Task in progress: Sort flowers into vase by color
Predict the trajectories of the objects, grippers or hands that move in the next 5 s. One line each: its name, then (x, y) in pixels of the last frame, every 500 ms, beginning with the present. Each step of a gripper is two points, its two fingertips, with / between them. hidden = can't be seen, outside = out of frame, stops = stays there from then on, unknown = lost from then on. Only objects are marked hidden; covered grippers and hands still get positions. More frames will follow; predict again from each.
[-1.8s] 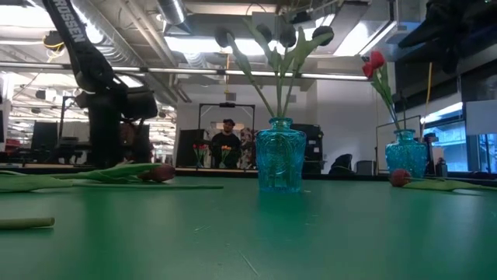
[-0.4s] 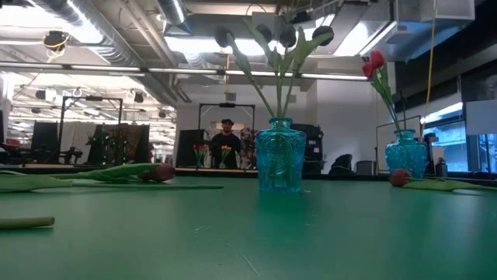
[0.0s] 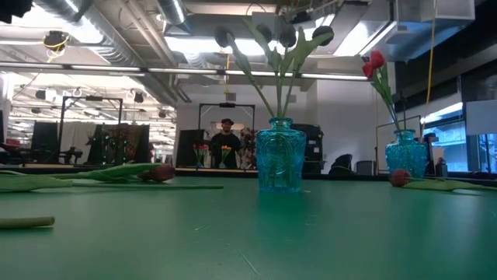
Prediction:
red tulip with green stem: hidden (140, 13) (172, 21) (284, 36) (396, 50) (438, 54) (432, 50) (427, 50) (421, 54) (414, 61) (407, 73)
robot's right gripper: outside outside outside outside outside outside (419, 5)/(419, 5) outside (407, 5)/(408, 5) (401, 21)/(401, 21) (385, 29)/(385, 29)

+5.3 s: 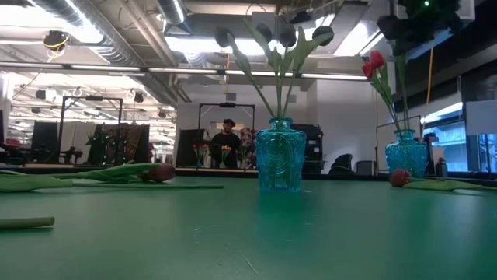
red tulip with green stem: (403, 80) (402, 96) (395, 101) stops
red tulip with green stem: (27, 223) (27, 223) (27, 223) (26, 223) (25, 223) (24, 223) (45, 170) (120, 95) (128, 107) (128, 100) (128, 94)
robot's left gripper: outside outside (87, 106)/(92, 100) outside outside outside outside (38, 132)/(37, 131) (6, 161)/(5, 161) (86, 174)/(86, 174) (129, 102)/(129, 101)
robot's right gripper: (395, 54)/(395, 54) (396, 85)/(404, 85) (391, 67)/(410, 71) (406, 40)/(417, 51) (406, 41)/(417, 51) (407, 42)/(418, 51) (406, 37)/(416, 46) outside/(412, 1) outside outside outside

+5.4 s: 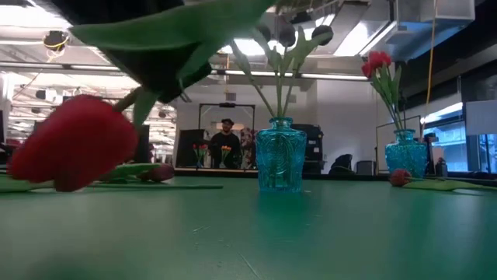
red tulip with green stem: (128, 89) (225, 171) (264, 204) hidden hidden hidden hidden (403, 49) (404, 53) (399, 58) (395, 61)
robot's left gripper: (169, 91)/(169, 90) (242, 198)/(240, 195) (211, 81)/(200, 65) (208, 2)/outside outside outside outside outside (211, 23)/(212, 12) (231, 44)/(233, 36) (235, 50)/(238, 42)
robot's right gripper: outside outside/(373, 17) (365, 110)/(334, 126) (315, 201)/(296, 195) (301, 227)/(298, 224) outside outside (375, 14)/(375, 14) (397, 23)/(398, 23) (390, 37)/(390, 37) (388, 43)/(388, 43)

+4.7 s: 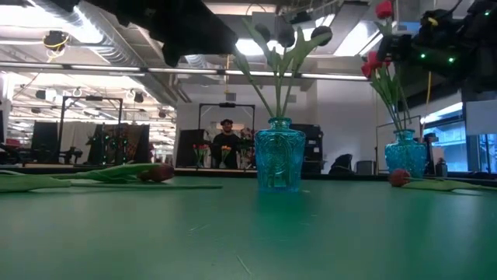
red tulip with green stem: (394, 60) (395, 61) (395, 62) (395, 63) (394, 59) (391, 34) (409, 20) (421, 21) (393, 26) (387, 47) (352, 80)
robot's left gripper: (234, 48)/(236, 40) (235, 50)/(238, 42) (236, 48)/(238, 41) (235, 46)/(237, 38) (235, 44)/(237, 35) (252, 3)/outside outside outside outside outside (339, 4)/(340, 4)
robot's right gripper: (387, 41)/(387, 41) (388, 43)/(388, 43) (388, 52)/(388, 52) (383, 41)/(383, 41) (390, 39)/(391, 39) (365, 6)/(365, 6) outside outside outside outside outside

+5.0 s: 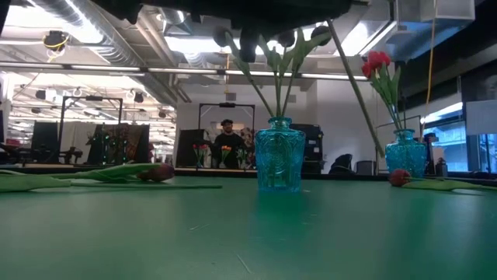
red tulip with green stem: (394, 101) (394, 101) (394, 101) (394, 101) (394, 101) (394, 102) (394, 102) (394, 101) (394, 100) (394, 98) (370, 122)
red tulip with green stem: (352, 80) (352, 72) (379, 58) (394, 55) (391, 58) (398, 71) (398, 91) (398, 96) (396, 94) (393, 93) (366, 119)
red tulip with green stem: (388, 107) (388, 107) (388, 107) (388, 107) (388, 107) (388, 107) (388, 107) (388, 107) (389, 106) (389, 103) (369, 126)
red tulip with green stem: (389, 100) (389, 100) (389, 100) (389, 100) (389, 100) (389, 100) (389, 100) (389, 100) (389, 99) (389, 97) (366, 121)
robot's left gripper: (339, 4)/(340, 4) outside outside outside outside outside outside outside outside outside outside
robot's right gripper: outside outside outside (391, 21)/(392, 21) (379, 31)/(379, 31) (386, 43)/(386, 43) (387, 72)/(392, 72) (401, 81)/(415, 82) (428, 115)/(441, 120) (431, 134)/(442, 139) (418, 98)/(431, 101)

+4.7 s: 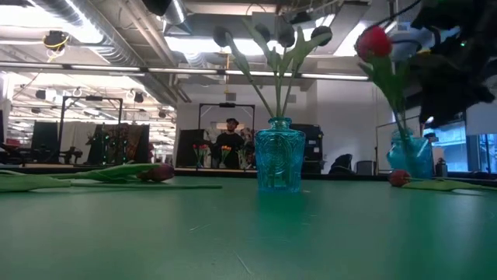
red tulip with green stem: (394, 96) (354, 140) (322, 174) (322, 174) (322, 174) (322, 173) (321, 173) (324, 174) (332, 173) (341, 172) (344, 171)
red tulip with green stem: (391, 90) (350, 138) (316, 176) (316, 176) (316, 176) (315, 175) (315, 174) (318, 175) (327, 174) (335, 174) (339, 173)
red tulip with green stem: (390, 101) (355, 142) (328, 175) (328, 175) (328, 175) (327, 175) (326, 174) (329, 175) (338, 174) (346, 173) (349, 173)
red tulip with green stem: (389, 95) (351, 139) (321, 173) (321, 173) (321, 173) (320, 173) (319, 173) (322, 173) (330, 172) (338, 171) (342, 171)
blue glass vase: (409, 156) (405, 163) (402, 169) (402, 169) (402, 169) (402, 169) (402, 169) (406, 169) (415, 169) (425, 169) (428, 169)
robot's left gripper: outside outside outside outside (220, 48)/(220, 41) (226, 61)/(228, 55) stops
robot's right gripper: (420, 123)/(431, 128) (418, 95)/(427, 98) (382, 118)/(383, 115) (359, 127)/(357, 126) (351, 119)/(349, 122) (355, 162)/(348, 160) (356, 177)/(347, 174) (351, 183)/(346, 182) (353, 182)/(352, 181) (380, 178)/(378, 177) (381, 180)/(376, 175)

